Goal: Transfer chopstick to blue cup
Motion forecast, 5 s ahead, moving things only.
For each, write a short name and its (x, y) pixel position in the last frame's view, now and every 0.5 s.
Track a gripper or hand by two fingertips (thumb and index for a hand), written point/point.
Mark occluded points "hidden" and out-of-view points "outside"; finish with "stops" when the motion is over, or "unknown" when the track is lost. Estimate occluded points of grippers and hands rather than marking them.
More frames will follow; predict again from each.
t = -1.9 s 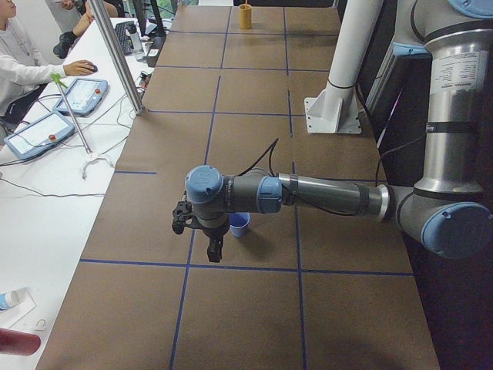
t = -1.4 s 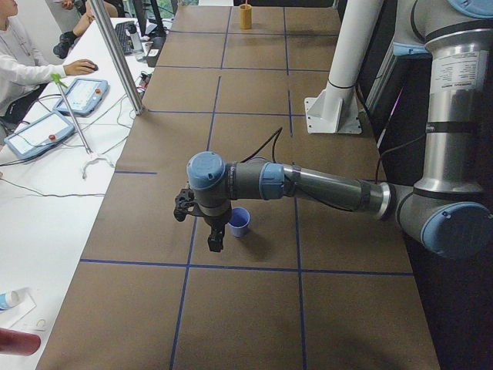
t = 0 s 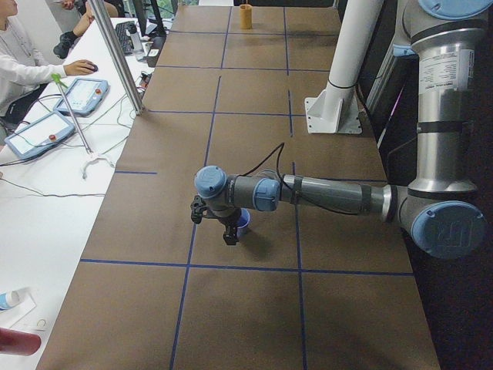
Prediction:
blue cup: (240, 222) (240, 222) (240, 222) (240, 203) (241, 164) (242, 125) (242, 104) stops
right gripper: (231, 245)/(230, 240) (230, 242)/(230, 237) (229, 239)/(230, 234) (231, 216)/(232, 211) (236, 173)/(237, 168) (241, 130)/(241, 125) (244, 106)/(244, 102) stops

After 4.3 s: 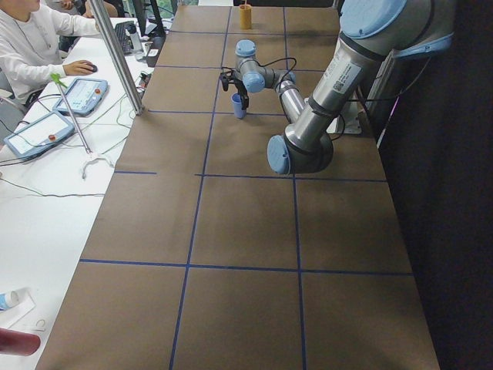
pink chopstick: (246, 8) (246, 8) (246, 8) (246, 8) (246, 8) (246, 8) (246, 8) (246, 8) (239, 13) (234, 40) (233, 64)
right gripper: (244, 109)/(246, 106) (243, 109)/(245, 105) (242, 108)/(245, 105) (241, 108)/(244, 105) (241, 110)/(244, 107) (241, 112)/(244, 109) (240, 114)/(243, 111) (238, 117)/(241, 114) (237, 138)/(241, 135) (237, 154)/(242, 151) (238, 160)/(243, 157)
human hand on the right: outside outside outside (121, 28)/(126, 25) (119, 32)/(124, 30) (117, 37)/(122, 36) stops

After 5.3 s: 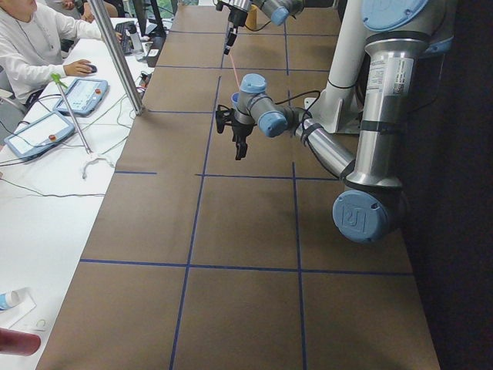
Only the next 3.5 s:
pink chopstick: (234, 70) (234, 78) (234, 86) (233, 92) stops
right gripper: (238, 160)/(243, 157) (238, 165)/(242, 162) (238, 169)/(242, 167) (236, 183)/(239, 180) (227, 228)/(229, 224) (217, 273)/(219, 268) (221, 272)/(222, 267) (225, 271)/(226, 266)
left gripper: (225, 53)/(227, 55) (225, 48)/(228, 49) (225, 42)/(229, 44) (226, 38)/(230, 40) outside outside outside outside
human hand on the right: (116, 38)/(122, 36) (104, 37)/(109, 36) (92, 37)/(96, 35) (79, 40)/(83, 39) (65, 58)/(70, 58) (52, 76)/(56, 78) (46, 68)/(51, 71) (42, 62)/(47, 65)

